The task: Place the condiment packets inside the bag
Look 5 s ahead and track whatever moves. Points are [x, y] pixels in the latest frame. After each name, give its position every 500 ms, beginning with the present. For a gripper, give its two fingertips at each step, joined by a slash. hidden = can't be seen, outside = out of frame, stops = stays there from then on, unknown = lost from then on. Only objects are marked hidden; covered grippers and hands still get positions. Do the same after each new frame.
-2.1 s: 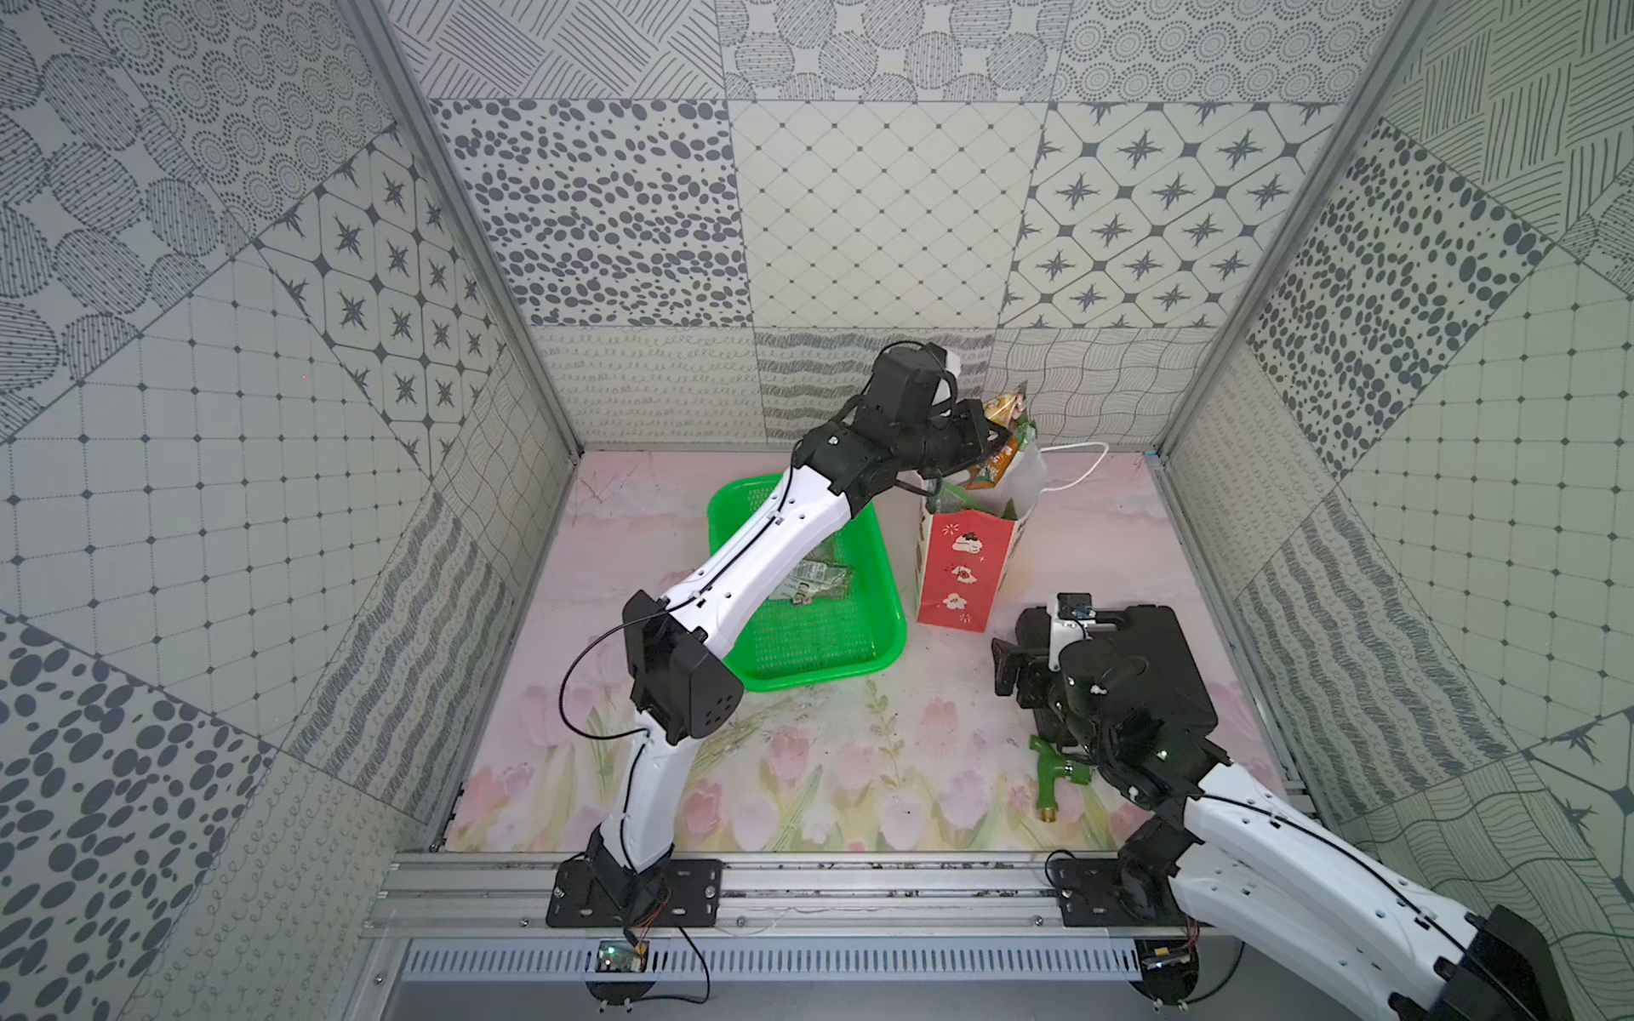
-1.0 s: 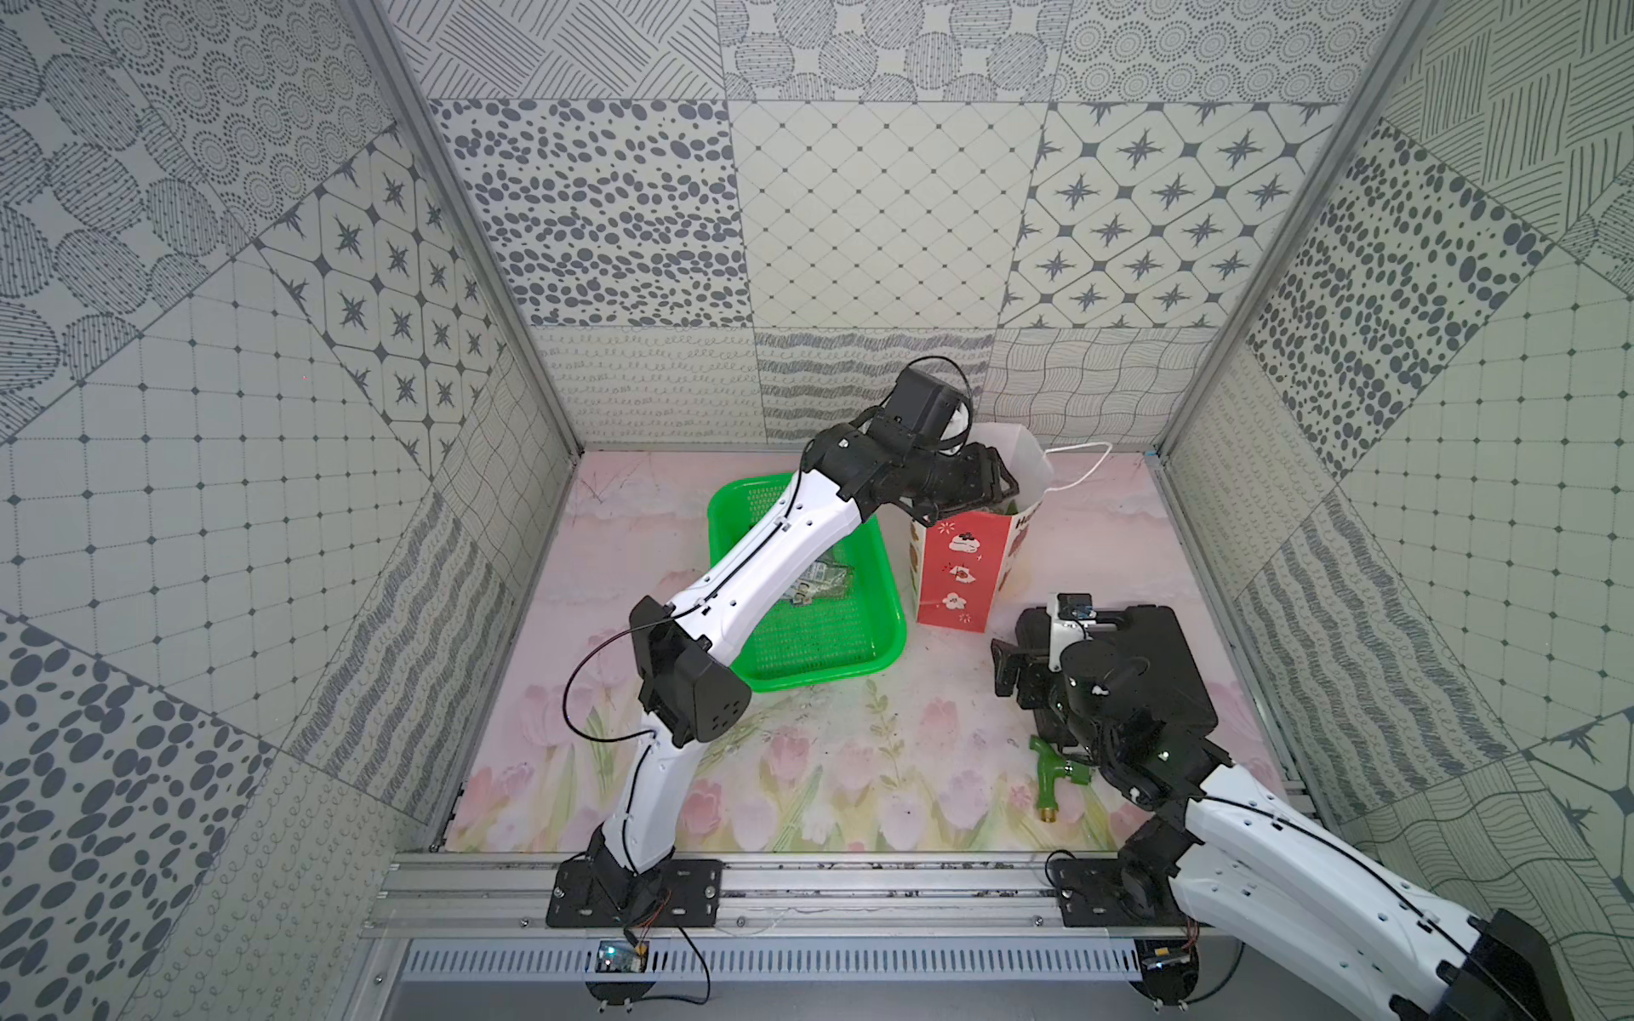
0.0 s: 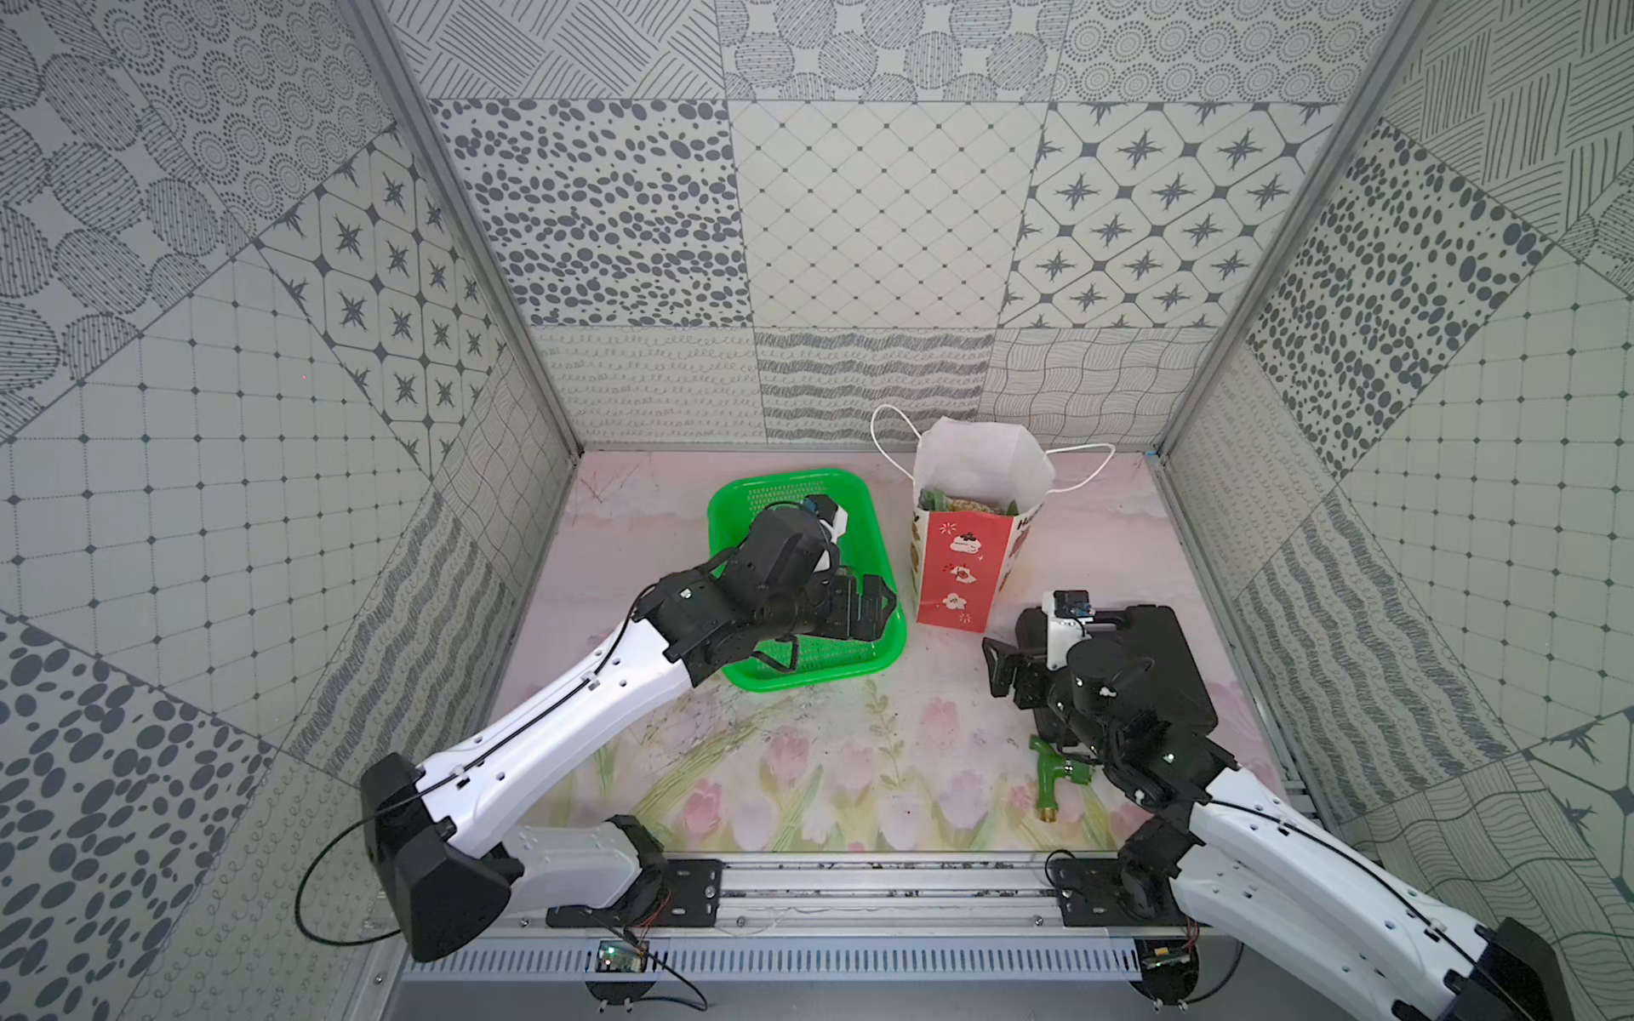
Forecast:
white and green condiment packet: hidden [812, 582] [812, 582] [799, 587] [794, 587] [794, 587] [794, 587] hidden hidden [862, 491] [955, 458]
robot's left gripper: [827, 595]/[894, 602] [763, 640]/[828, 646] [737, 635]/[799, 627] [709, 639]/[767, 618] [697, 641]/[752, 615] [696, 642]/[751, 616] [696, 642]/[751, 616] [696, 642]/[750, 615] [695, 641]/[750, 615] [700, 642]/[754, 618] [721, 637]/[775, 616]
robot's right gripper: [985, 641]/[1046, 637] [973, 642]/[1030, 632] [922, 681]/[975, 650] [853, 659]/[910, 623] [799, 623]/[852, 601] [788, 590]/[837, 573] [779, 599]/[820, 575] [798, 600]/[804, 596] [825, 569]/[828, 567] [878, 514]/[882, 512] [982, 471]/[986, 471]

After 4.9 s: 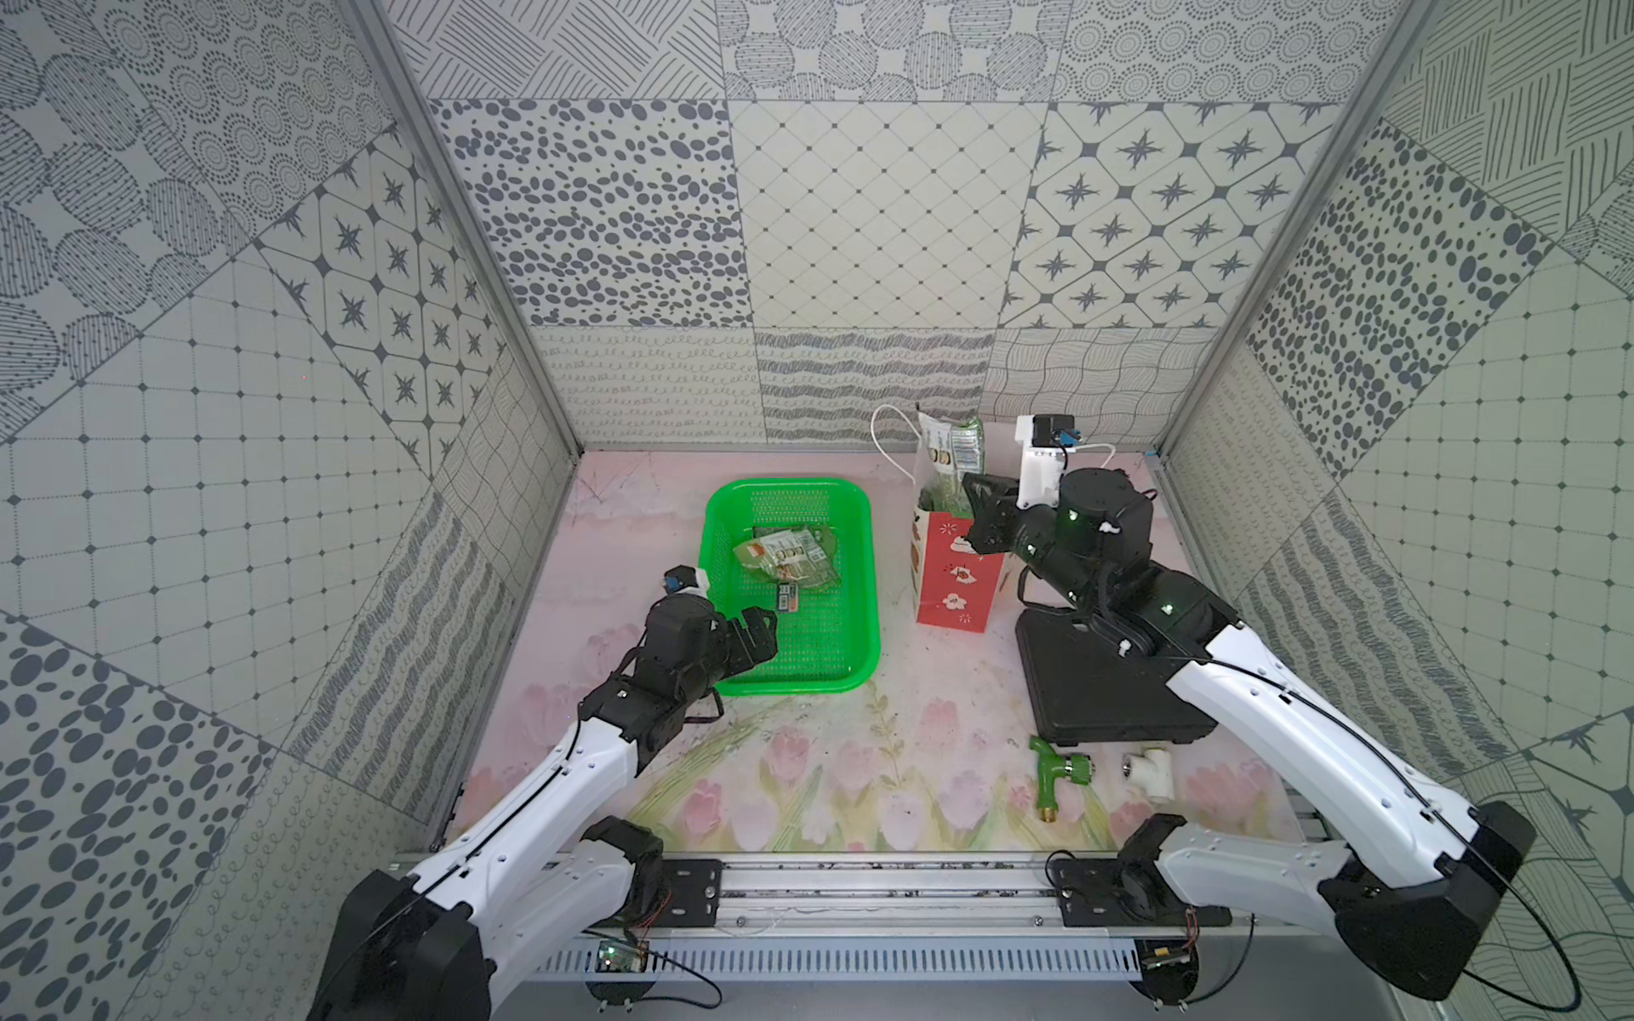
white and green condiment packet: [950, 454] [978, 475] [954, 499] stops
green condiment packet: [781, 551] [781, 551] [786, 554] [789, 554] [789, 554] [789, 554] [803, 548] [811, 537] [819, 494] [854, 434] [914, 444]
robot's left gripper: [718, 637]/[772, 616] [733, 603]/[789, 581] [752, 550]/[809, 530] [748, 561]/[801, 537] [730, 581]/[781, 550] [751, 562]/[776, 543] [774, 536]/[777, 533] [808, 524]/[808, 523] [818, 481]/[819, 480] [845, 407]/[847, 406] [921, 394]/[922, 393]
robot's right gripper: [966, 477]/[970, 477] [991, 465]/[1010, 470] [986, 471]/[1032, 481] [1005, 516]/[1052, 519] [1002, 547]/[1048, 550] [1005, 558]/[1051, 561] [1003, 563]/[1049, 565] [1006, 569]/[1053, 571] [1011, 591]/[1057, 593] [1018, 608]/[1067, 612] [1016, 616]/[1065, 622]

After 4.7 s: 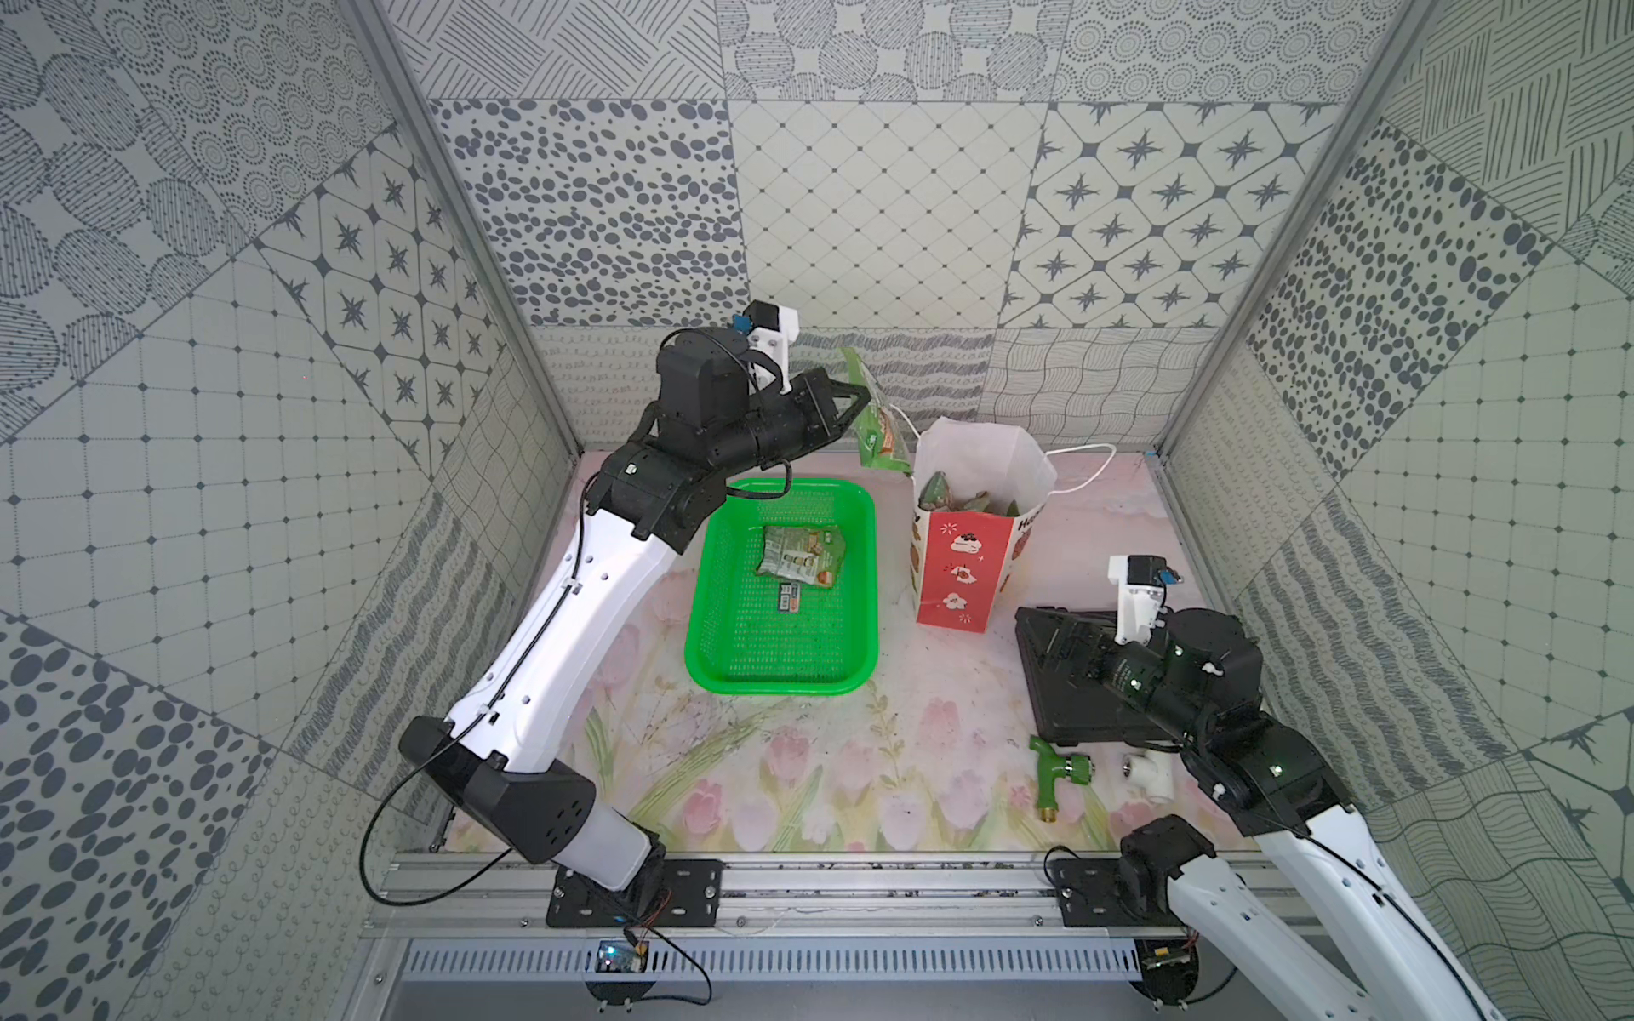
green condiment packet: [876, 416] [933, 458] [983, 495] stops
green and yellow condiment packet: [802, 556] [802, 556] [802, 556] [802, 556] [802, 556] [802, 556] hidden hidden hidden hidden [807, 449]
robot's left gripper: [867, 396]/[868, 395] [944, 395]/[945, 395] [958, 428]/[996, 416] [856, 500]/[917, 493] [707, 608]/[767, 583] [664, 662]/[716, 621] [685, 667]/[727, 623] [695, 658]/[734, 616] stops
robot's right gripper: [1017, 612]/[1065, 617] [1016, 617]/[1064, 623] [1005, 625]/[1050, 630] [936, 652]/[985, 639] [840, 628]/[892, 600] [771, 596]/[825, 561] [758, 580]/[801, 550] [766, 584]/[796, 557] [789, 569]/[791, 567] [774, 522]/[777, 519] [819, 485]/[823, 483]

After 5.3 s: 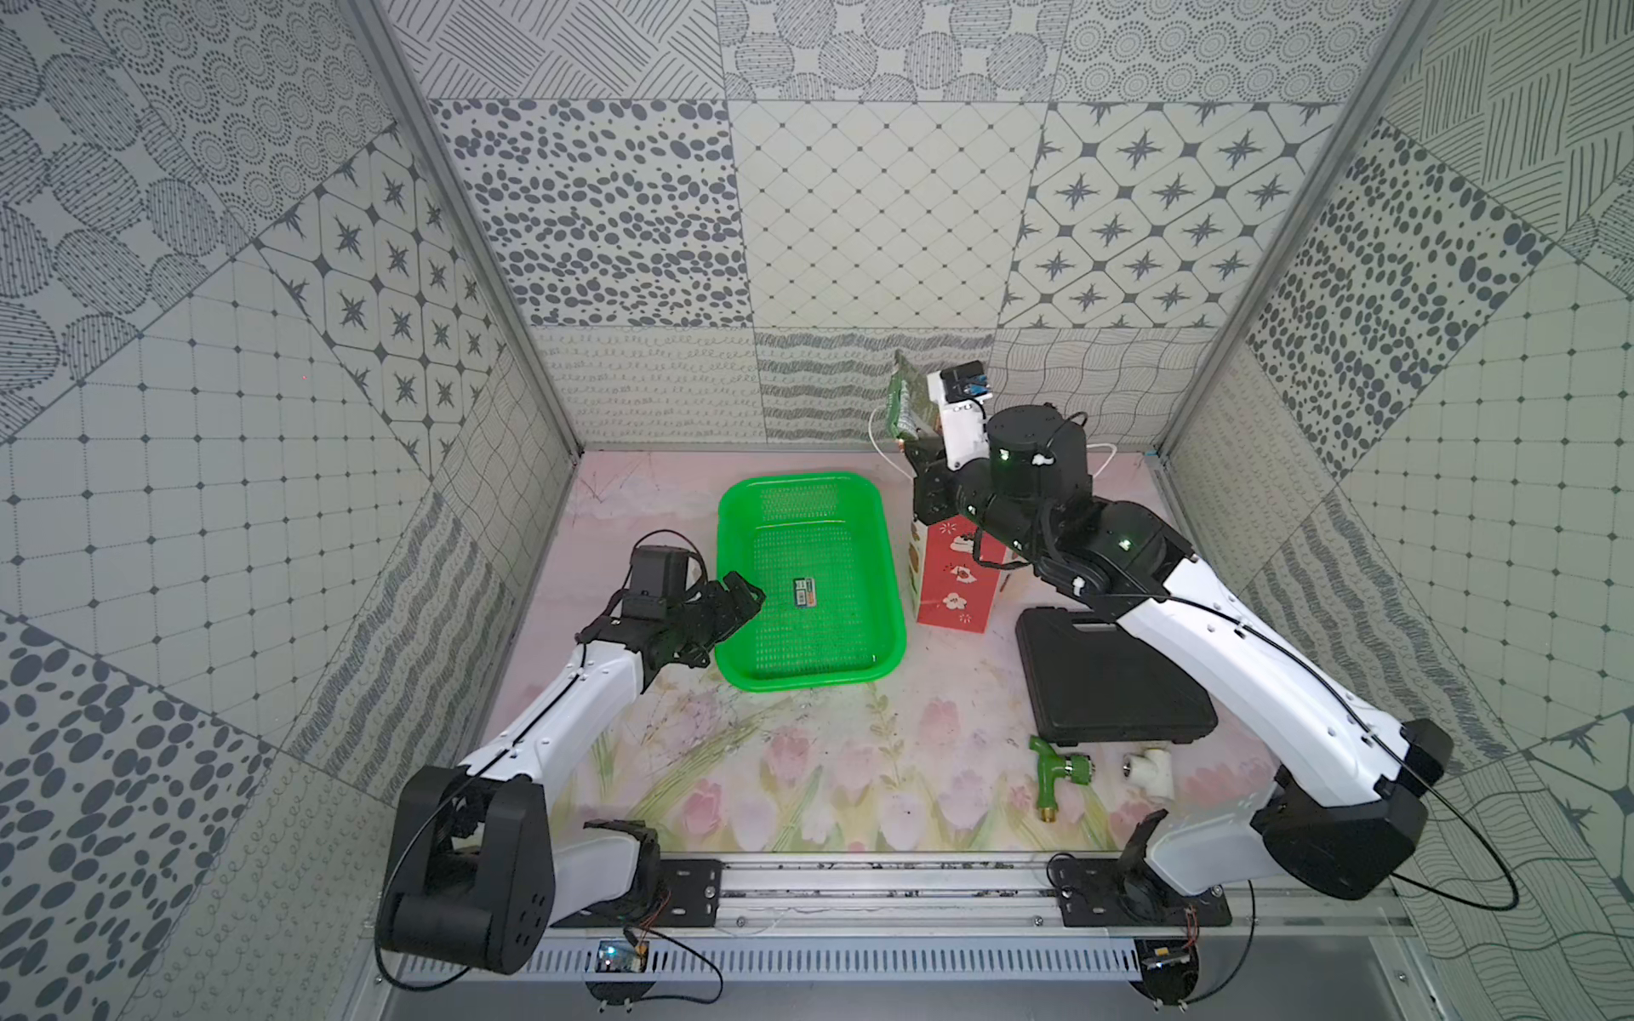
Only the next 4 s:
green and yellow condiment packet: [909, 408] [985, 416] [985, 469] [996, 494] stops
robot's left gripper: [722, 631]/[763, 595] [753, 597]/[798, 569] [724, 586]/[775, 557] [679, 595]/[735, 562] [648, 635]/[704, 601] [629, 649]/[688, 615] [632, 634]/[691, 608] [649, 614]/[709, 601] [662, 602]/[720, 595]
robot's right gripper: [905, 448]/[908, 447] [976, 448]/[979, 448] [958, 453]/[986, 457] [988, 460]/[1044, 463] [1093, 560]/[1166, 565] [1106, 601]/[1180, 621] [1121, 599]/[1185, 628] [1096, 593]/[1158, 613] [1047, 585]/[1108, 590]

